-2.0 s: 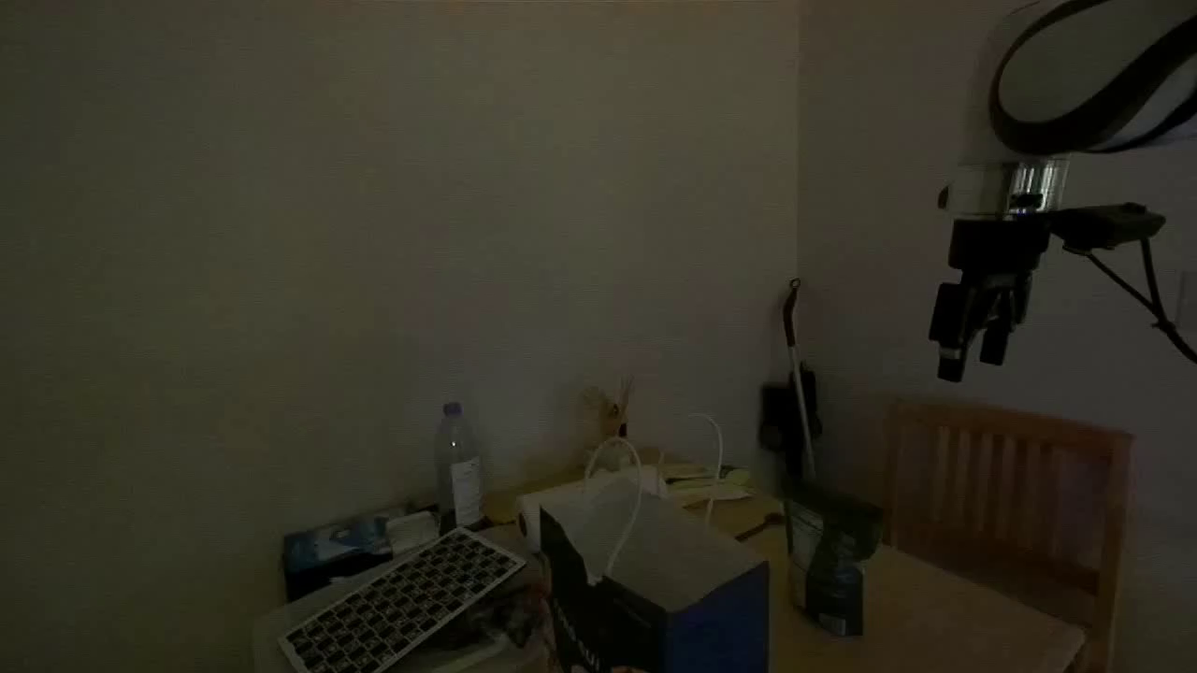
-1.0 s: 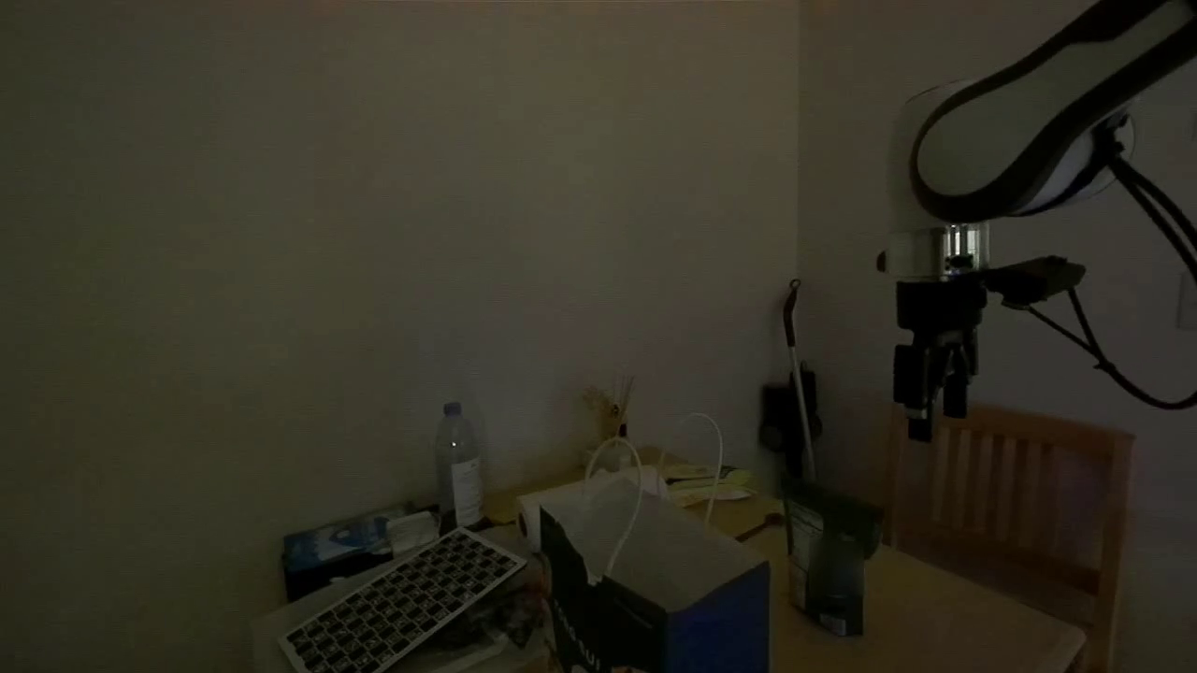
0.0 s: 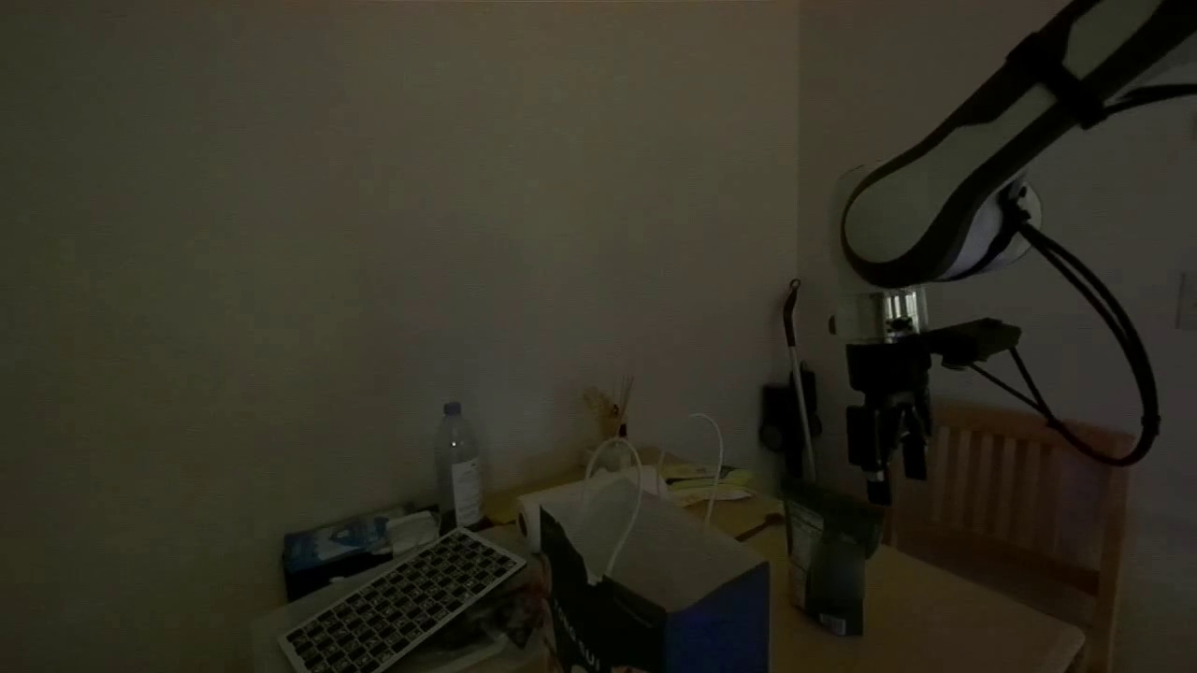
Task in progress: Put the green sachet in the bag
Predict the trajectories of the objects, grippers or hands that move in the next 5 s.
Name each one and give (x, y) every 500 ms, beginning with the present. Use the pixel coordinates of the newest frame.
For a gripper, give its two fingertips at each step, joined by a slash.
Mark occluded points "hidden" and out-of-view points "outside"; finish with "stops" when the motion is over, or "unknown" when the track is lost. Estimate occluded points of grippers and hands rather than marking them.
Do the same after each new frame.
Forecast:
gripper: (918, 477)/(883, 500) (904, 501)/(871, 528) (867, 477)/(835, 503) (856, 467)/(824, 493) (853, 469)/(822, 495) (840, 476)/(809, 501) (842, 490)/(810, 514) (855, 511)/(832, 524) (857, 521)/(851, 524) (857, 522)/(853, 524) (864, 518)/(841, 527)

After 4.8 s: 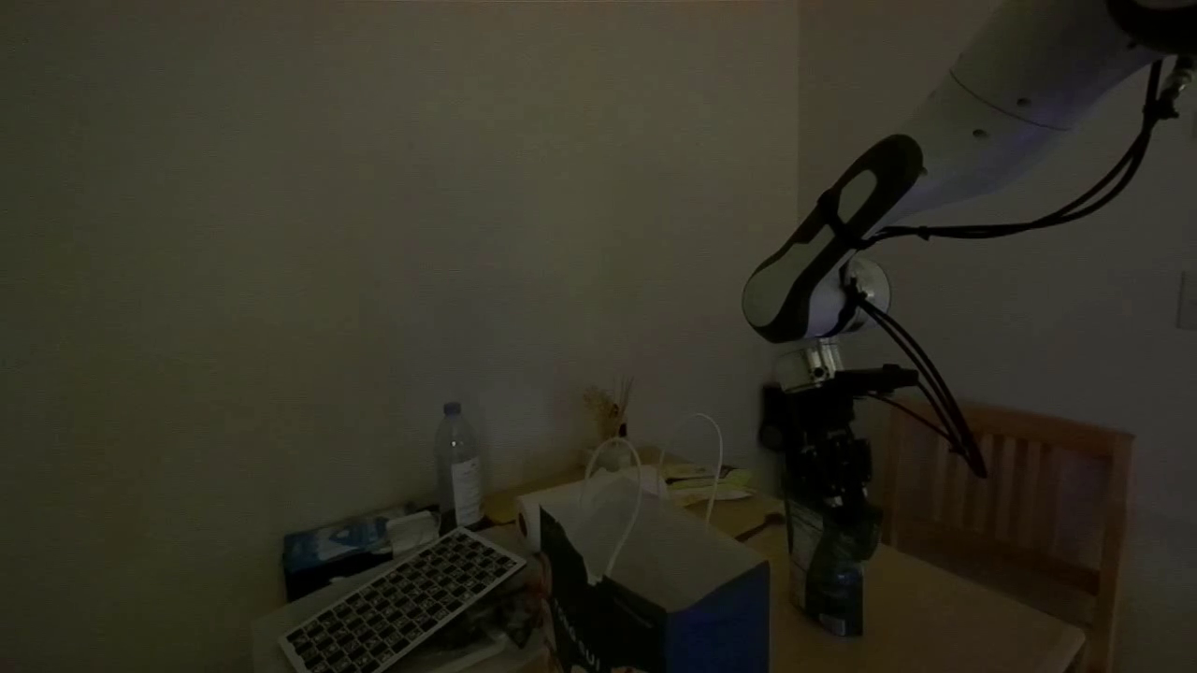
green sachet: (830, 557) (830, 557) (829, 557) (828, 557) (821, 551) (807, 527) (793, 502) (775, 469) (754, 420) (753, 407) (755, 401)
gripper: (862, 519)/(847, 525) (867, 524)/(834, 537) (861, 541)/(837, 552) (850, 546)/(844, 548) (843, 540)/(842, 541) (820, 488)/(819, 488) (826, 487)/(825, 487) (795, 462)/(793, 462) (777, 394)/(775, 395) stops

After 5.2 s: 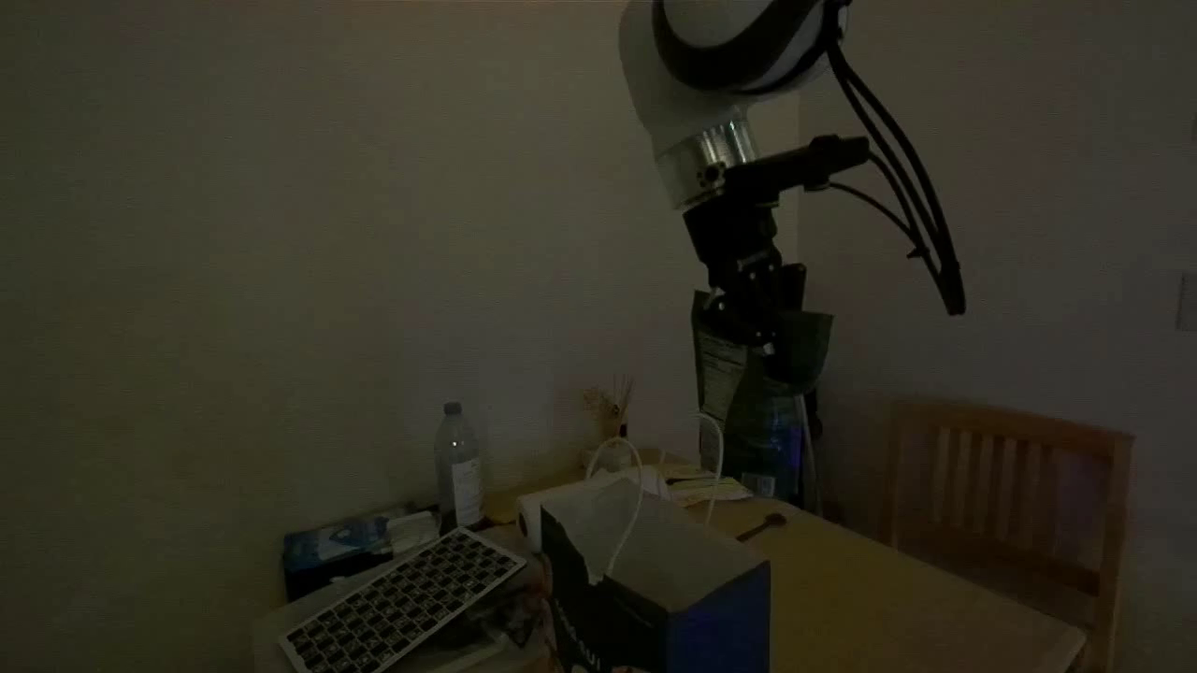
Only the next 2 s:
green sachet: (757, 393) (780, 331) (731, 310) (683, 366) (641, 415)
gripper: (784, 374)/(782, 375) (826, 297)/(824, 299) (779, 279)/(778, 281) (670, 351)/(668, 352) (681, 385)/(679, 387)

